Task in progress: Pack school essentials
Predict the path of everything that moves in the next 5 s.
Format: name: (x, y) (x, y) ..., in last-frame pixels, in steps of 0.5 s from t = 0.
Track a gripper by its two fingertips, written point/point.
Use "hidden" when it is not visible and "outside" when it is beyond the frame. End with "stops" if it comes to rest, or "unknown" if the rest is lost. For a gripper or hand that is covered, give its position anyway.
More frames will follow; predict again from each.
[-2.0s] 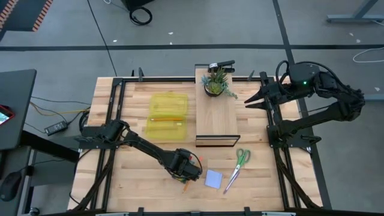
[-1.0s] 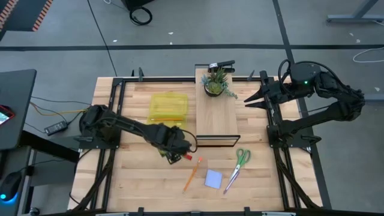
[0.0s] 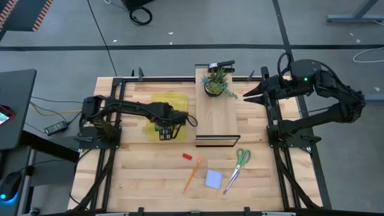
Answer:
yellow crayon box: (164, 125) (159, 126) (158, 129) (158, 131) (158, 131) hidden (158, 131) stops
robot's left gripper: (166, 117)/(166, 128) (162, 120)/(162, 131) (160, 123)/(160, 134) (158, 124)/(157, 137) (163, 121)/(164, 135) (178, 143)/(181, 159) (187, 150)/(186, 164) (190, 152)/(188, 161) (187, 153)/(186, 160) (187, 157)/(186, 159) (187, 158)/(186, 161)
robot's right gripper: (243, 100)/(243, 96) (240, 95)/(240, 91) (238, 95)/(238, 91) (238, 95)/(238, 91) (239, 99)/(238, 95) (242, 103)/(241, 100) (243, 108)/(242, 104) stops

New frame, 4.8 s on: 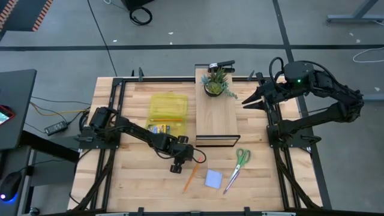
red eraser: hidden hidden hidden hidden hidden (164, 126) (161, 124) (158, 123) (156, 122) hidden hidden
robot's left gripper: (187, 158)/(186, 160) (183, 157)/(183, 159) (176, 151)/(175, 154) (169, 138)/(169, 141) (165, 129)/(164, 132) (161, 124)/(161, 127) (155, 120)/(155, 123) (155, 118)/(155, 125) (160, 115)/(161, 123) (165, 122)/(167, 127) (166, 127)/(167, 132)
robot's right gripper: (243, 108)/(242, 104) (243, 107)/(242, 104) (241, 106)/(240, 102) (237, 105)/(236, 101) (236, 101)/(235, 97) (235, 98)/(235, 95) (235, 98)/(235, 95) (235, 98)/(235, 94) (235, 96)/(234, 93) (234, 93)/(234, 89) (234, 92)/(234, 88)

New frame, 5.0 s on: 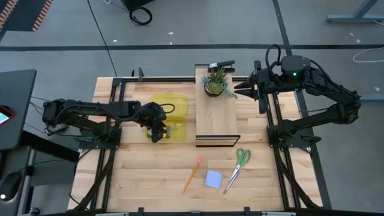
robot's left gripper: (166, 127)/(167, 132) (165, 128)/(167, 133) (169, 140)/(169, 147) (179, 158)/(180, 165) (182, 169)/(184, 176) (186, 167)/(190, 173) (194, 165)/(198, 170) (196, 159)/(199, 163) (195, 156)/(201, 161) (198, 158)/(201, 161) (199, 161)/(199, 162)
robot's right gripper: (234, 92)/(234, 88) (233, 92)/(232, 89) (233, 92)/(233, 89) (233, 96)/(233, 92) (236, 100)/(235, 96) stops

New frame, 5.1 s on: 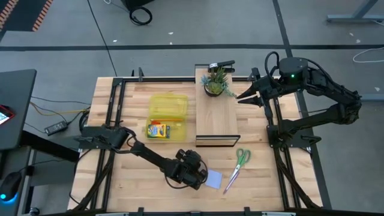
orange pencil: (193, 174) (189, 173) hidden hidden hidden hidden (161, 120) (164, 122) stops
robot's left gripper: (198, 162)/(199, 162) (190, 158)/(191, 158) (180, 147)/(181, 148) (171, 133)/(171, 134) (169, 129)/(170, 130) (172, 125)/(172, 126) (176, 118)/(176, 119) (180, 121)/(180, 122) (181, 122)/(181, 123) (183, 121)/(183, 123) (183, 119)/(183, 124)
robot's right gripper: (238, 102)/(237, 99) (237, 102)/(236, 98) (237, 100)/(236, 96) (236, 97)/(235, 94) (235, 95)/(235, 91) (235, 85)/(234, 82) (235, 80)/(235, 76) stops

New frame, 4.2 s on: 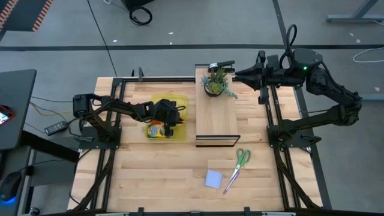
robot's left gripper: (183, 121)/(183, 122) (183, 120)/(183, 123) (184, 119)/(183, 124) (183, 116)/(183, 120) (187, 116)/(188, 121) (191, 121)/(192, 125) (196, 119)/(197, 123) (195, 132)/(195, 135) (192, 137)/(193, 140) (188, 146)/(188, 150) (186, 146)/(187, 150)
robot's right gripper: (235, 77)/(235, 74) (235, 77)/(235, 74) (235, 77)/(235, 73) (235, 85)/(234, 82) (234, 102)/(232, 98) (240, 128)/(237, 123) (244, 145)/(240, 140) (240, 164)/(236, 158) (240, 176)/(235, 170) (250, 183)/(246, 176) (247, 186)/(243, 180)

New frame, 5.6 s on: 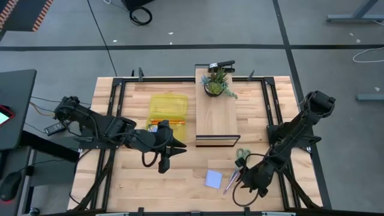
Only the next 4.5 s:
robot's right gripper: (240, 188)/(236, 182) (231, 189)/(227, 183) (227, 195)/(223, 190) (229, 196)/(225, 191) (229, 196)/(225, 191) (229, 196)/(225, 191) (229, 196)/(225, 191) (227, 195)/(223, 190) (230, 192)/(227, 188) (230, 191)/(228, 189)

